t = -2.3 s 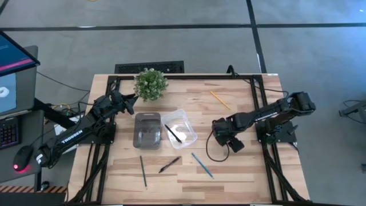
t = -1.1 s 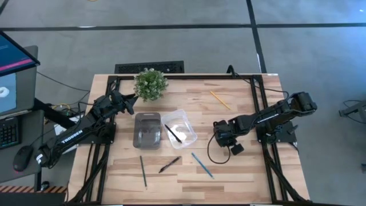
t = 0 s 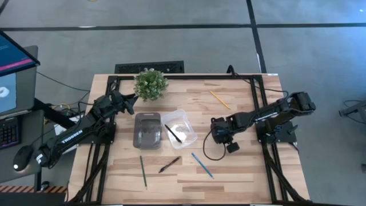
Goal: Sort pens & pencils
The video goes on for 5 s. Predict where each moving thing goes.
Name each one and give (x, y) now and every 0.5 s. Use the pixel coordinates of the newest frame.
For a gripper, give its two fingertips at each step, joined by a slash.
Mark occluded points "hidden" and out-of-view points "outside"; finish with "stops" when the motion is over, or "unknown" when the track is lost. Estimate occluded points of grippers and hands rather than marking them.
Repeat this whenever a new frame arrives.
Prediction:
black pen: hidden hidden (201, 114) (193, 115) (186, 121) (182, 125) (181, 127) stops
robot's right gripper: (220, 141)/(219, 139) (211, 132)/(210, 130) (196, 119)/(195, 116) (186, 118)/(185, 116) (182, 129)/(181, 127) (178, 128)/(177, 127) (179, 132)/(177, 131) stops

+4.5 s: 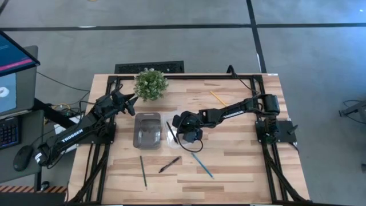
robot's right gripper: (179, 133)/(177, 132) (179, 133)/(177, 132) (180, 135)/(176, 132) (180, 133)/(174, 129) (171, 124)/(168, 117) (181, 93)/(183, 85) (208, 80)/(214, 76) (219, 82)/(226, 78) (222, 87)/(228, 84) (221, 88)/(228, 84) (219, 93)/(225, 90)

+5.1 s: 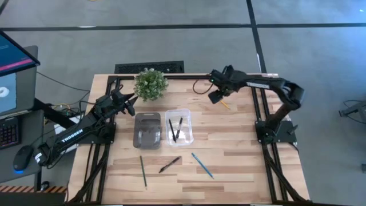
robot's right gripper: (218, 96)/(224, 92) (214, 103)/(219, 99) (213, 104)/(218, 100) (211, 105)/(217, 101) (212, 107)/(217, 104) (211, 105)/(216, 102) (211, 104)/(216, 101) (210, 106)/(214, 103) stops

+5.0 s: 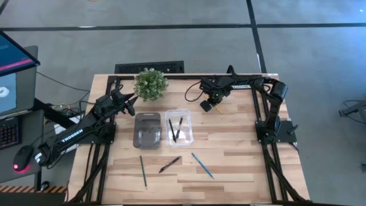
yellow pencil: (214, 104) (210, 104) (201, 101) (185, 98) (166, 98) (158, 101) (154, 109) (151, 109) (147, 110) stops
robot's left gripper: (135, 94)/(138, 97) (135, 94)/(138, 97) (135, 94)/(138, 97) (137, 96)/(139, 98) (140, 103)/(139, 108) (139, 108)/(138, 114) (140, 106)/(139, 112) (142, 106)/(140, 113) (140, 104)/(138, 112) (138, 103)/(137, 112) (141, 102)/(140, 110)
robot's right gripper: (212, 105)/(213, 104) (208, 104)/(209, 103) (200, 100)/(201, 99) (184, 100)/(185, 98) (170, 102)/(170, 101) (157, 103)/(158, 101) (154, 109)/(154, 107) (147, 111)/(147, 109) stops

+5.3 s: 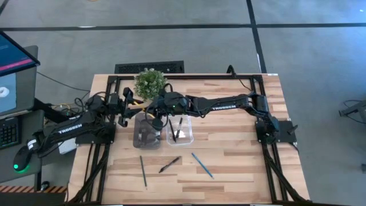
yellow pencil: (145, 110) (145, 109) (145, 108) (145, 107) (145, 107) (147, 112) (147, 120) (148, 129) (148, 131) (147, 132) (145, 133)
robot's left gripper: (143, 102)/(142, 108) (143, 104)/(143, 105) (143, 104)/(143, 104) (143, 104)/(143, 104) (143, 102)/(143, 102) (147, 106)/(147, 106) (148, 112)/(148, 112) (151, 123)/(151, 123) (151, 126)/(151, 126) stops
robot's right gripper: (144, 111)/(144, 109) (144, 111)/(145, 109) (144, 111)/(145, 109) (147, 113)/(147, 110) (166, 123)/(168, 115) (196, 118)/(197, 110) (197, 110)/(199, 102) stops

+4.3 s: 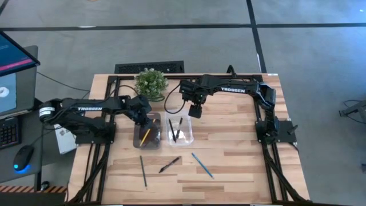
robot's left gripper: (152, 127)/(152, 128) (153, 126)/(153, 127) (154, 119)/(155, 120) (135, 96)/(136, 97) (129, 102)/(129, 104) (132, 110)/(132, 111) (132, 111)/(132, 113) (132, 111)/(132, 113) (134, 110)/(134, 112) (134, 118)/(134, 120) (139, 138)/(138, 139)
robot's right gripper: (195, 109)/(197, 101) (195, 109)/(197, 101) (195, 109)/(197, 101) (187, 116)/(188, 107) (177, 124)/(176, 114) (180, 132)/(179, 120) (192, 133)/(192, 122) (202, 141)/(205, 133) (203, 143)/(206, 134) (203, 136)/(206, 128) (202, 129)/(206, 121)

